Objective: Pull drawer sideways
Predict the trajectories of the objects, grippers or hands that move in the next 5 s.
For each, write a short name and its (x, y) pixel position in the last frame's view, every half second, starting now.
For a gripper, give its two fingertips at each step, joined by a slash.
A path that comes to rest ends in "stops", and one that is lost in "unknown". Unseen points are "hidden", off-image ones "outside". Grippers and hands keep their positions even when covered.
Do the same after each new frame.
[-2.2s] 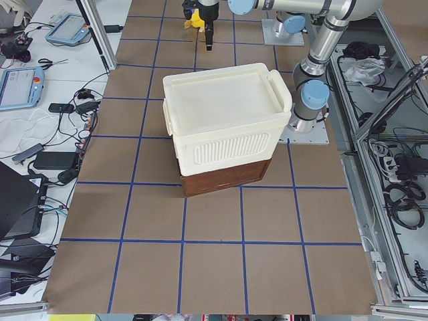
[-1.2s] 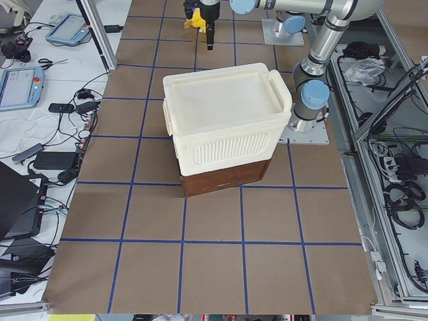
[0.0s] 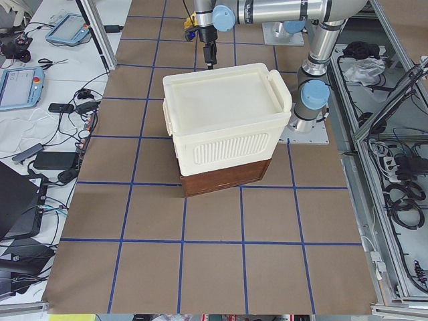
black robot gripper: (210, 70)/(214, 64) (208, 80)/(211, 75) (206, 91)/(207, 86) (203, 102)/(204, 96) (202, 105)/(202, 100) (201, 109)/(201, 103) (200, 110)/(200, 106) (200, 108)/(200, 106) (200, 107)/(200, 105) (201, 105)/(201, 103) (201, 103)/(201, 101)

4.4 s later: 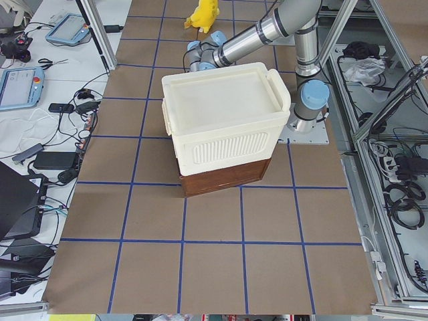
black robot gripper: (201, 105)/(201, 103) (201, 103)/(201, 101) (202, 102)/(202, 100) (202, 100)/(202, 98) (202, 98)/(202, 96) (202, 96)/(202, 94) (201, 96)/(201, 94) (201, 95)/(201, 93) (201, 95)/(201, 93) (201, 95)/(201, 91) (202, 93)/(202, 89)

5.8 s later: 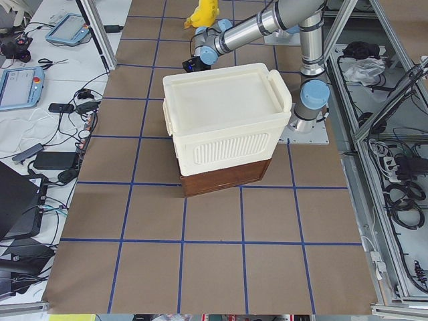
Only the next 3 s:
black robot gripper: (203, 90)/(205, 86) (203, 79)/(206, 74) (203, 67)/(207, 63) (204, 59)/(208, 55) (205, 57)/(208, 53) (207, 54)/(207, 50) (207, 52)/(207, 48)

